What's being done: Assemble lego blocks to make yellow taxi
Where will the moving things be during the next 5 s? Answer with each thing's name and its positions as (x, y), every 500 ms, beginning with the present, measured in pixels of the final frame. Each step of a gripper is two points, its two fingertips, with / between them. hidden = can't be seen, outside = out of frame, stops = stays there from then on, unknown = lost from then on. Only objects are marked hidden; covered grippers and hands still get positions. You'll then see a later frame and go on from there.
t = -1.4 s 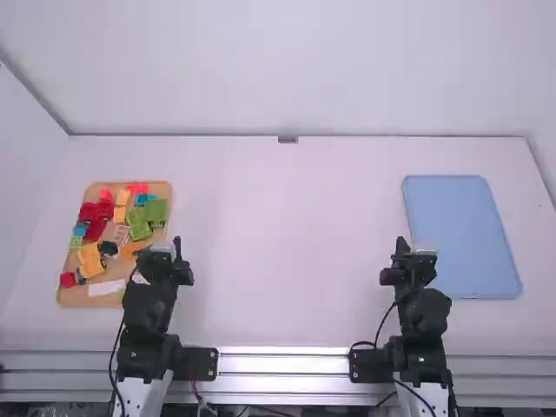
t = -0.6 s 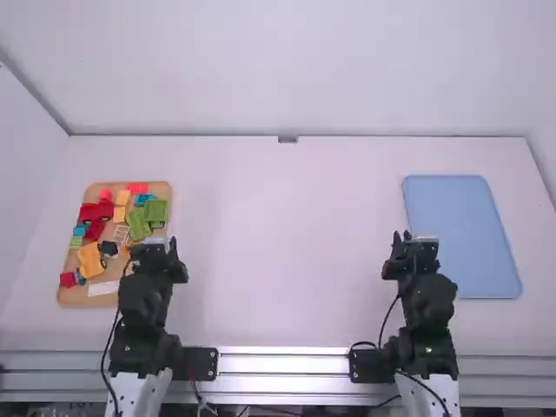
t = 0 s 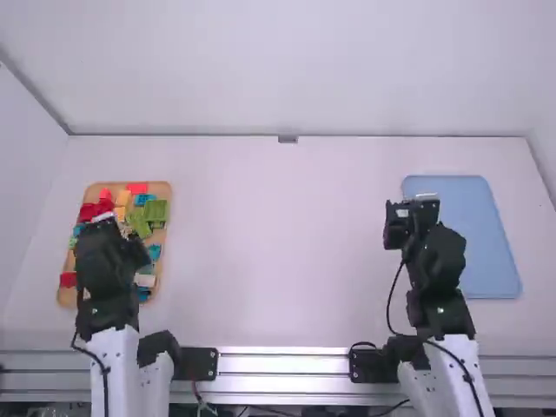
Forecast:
robot's left gripper: (114, 241)/(134, 233) (58, 254)/(89, 236) (40, 279)/(75, 258) (63, 269)/(95, 255) (74, 269)/(98, 258) (72, 264)/(97, 253) (74, 260)/(97, 250) (82, 266)/(104, 256) (81, 271)/(104, 260) (83, 269)/(103, 259) (78, 260)/(98, 249)
robot's right gripper: (388, 200)/(410, 198) (373, 162)/(408, 155) (361, 141)/(402, 131) stops

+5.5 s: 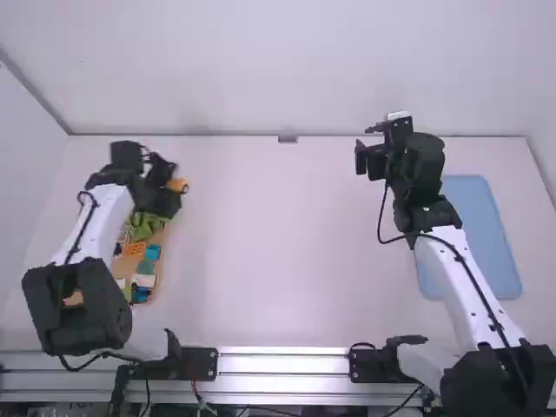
yellow wheeled car base: (171, 187) (272, 220) (291, 244) (293, 248) stops
robot's left gripper: (166, 197)/(185, 205) (260, 215)/(266, 233) (282, 233)/(283, 252) (286, 239)/(287, 257) (287, 221)/(288, 253) (243, 172)/(261, 198) (159, 159)/(192, 166) (80, 203)/(116, 187) (40, 231)/(73, 207) (82, 195)/(119, 187) (90, 196)/(122, 193)

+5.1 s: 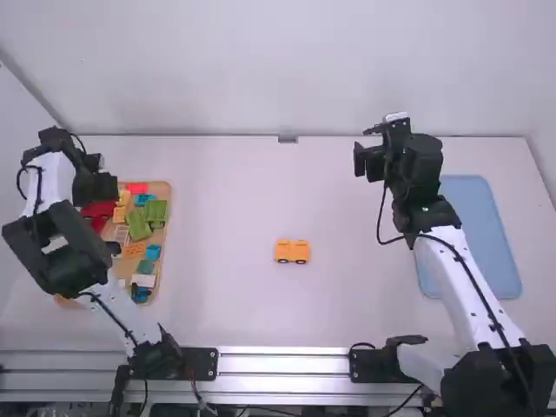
small yellow brick: (120, 215) (120, 215) hidden hidden hidden hidden hidden hidden (121, 191) (163, 184) (216, 175)
robot's left gripper: (90, 203)/(117, 199) (104, 216)/(123, 212) (113, 212)/(128, 210) (116, 218)/(129, 216) (117, 218)/(128, 216) (116, 218)/(129, 215) (119, 220)/(131, 218) (118, 217)/(128, 215) (113, 208)/(124, 206) (174, 179)/(183, 183) (243, 164)/(248, 174)
robot's right gripper: (356, 143)/(398, 133) (352, 144)/(393, 133) (350, 144)/(391, 133) (350, 144)/(391, 132) (350, 144)/(391, 133) (350, 144)/(391, 133) (350, 145)/(391, 133) (350, 145)/(391, 133) (330, 143)/(369, 126) (292, 147)/(318, 123) (270, 179)/(267, 146)

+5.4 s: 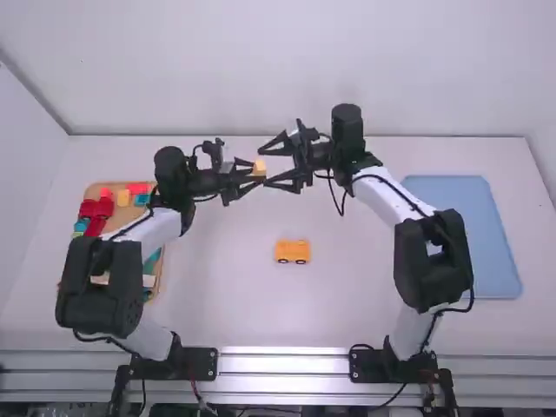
small yellow brick: (259, 169) (260, 168) (260, 167) (260, 168) (269, 149) hidden (341, 226) hidden hidden hidden (331, 248)
robot's left gripper: (262, 167)/(265, 177) (263, 168)/(265, 178) (263, 168)/(265, 178) (263, 167)/(265, 181) (257, 169)/(268, 193) (234, 174)/(258, 189) stops
robot's right gripper: (265, 182)/(260, 153) (262, 177)/(259, 160) (261, 175)/(258, 161) (258, 173)/(256, 163) (266, 148)/(270, 140) (306, 166)/(316, 162) (331, 221)/(338, 215) (325, 250)/(329, 241) (326, 245)/(328, 236) (325, 256)/(326, 247) (323, 256)/(331, 226)

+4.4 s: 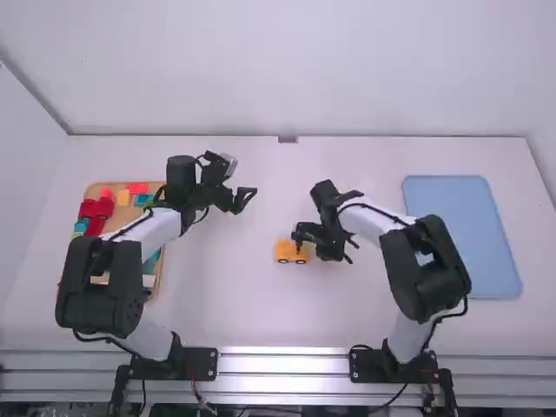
robot's left gripper: (232, 173)/(256, 190) (232, 175)/(256, 191) (229, 177)/(254, 193) (236, 182)/(257, 203) (243, 188)/(259, 213) (258, 196)/(264, 227) (260, 193)/(265, 226) (260, 191)/(266, 224) (261, 191)/(267, 224) (263, 196)/(268, 228) (279, 217)/(281, 251)
robot's right gripper: (324, 257)/(325, 248) (324, 260)/(331, 229) (314, 245)/(320, 213) (314, 209)/(323, 177) (326, 220)/(334, 190) (324, 240)/(330, 209) (326, 258)/(336, 228) (328, 258)/(338, 230) (329, 250)/(333, 238) (332, 249)/(334, 243) (329, 240)/(331, 233)

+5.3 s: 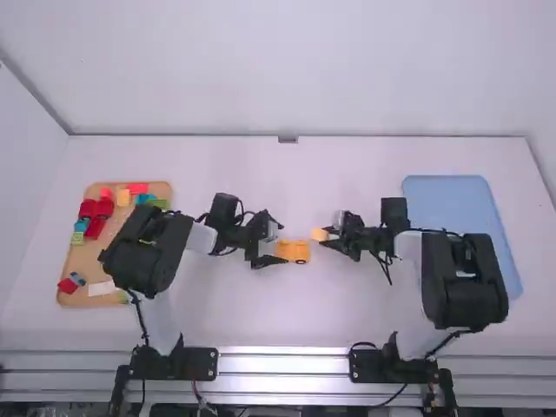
small yellow brick: (320, 235) (308, 242) (307, 244) (305, 246) (302, 247) (304, 248) stops
robot's left gripper: (284, 228)/(285, 260) (294, 231)/(293, 262) (292, 237)/(291, 263) (292, 241)/(291, 260) stops
robot's right gripper: (320, 240)/(322, 232) (310, 247)/(311, 238) (309, 249)/(310, 241) (307, 251)/(307, 242) (304, 253)/(305, 245) (305, 257)/(307, 233) (306, 234)/(306, 234) (302, 245)/(302, 245) stops

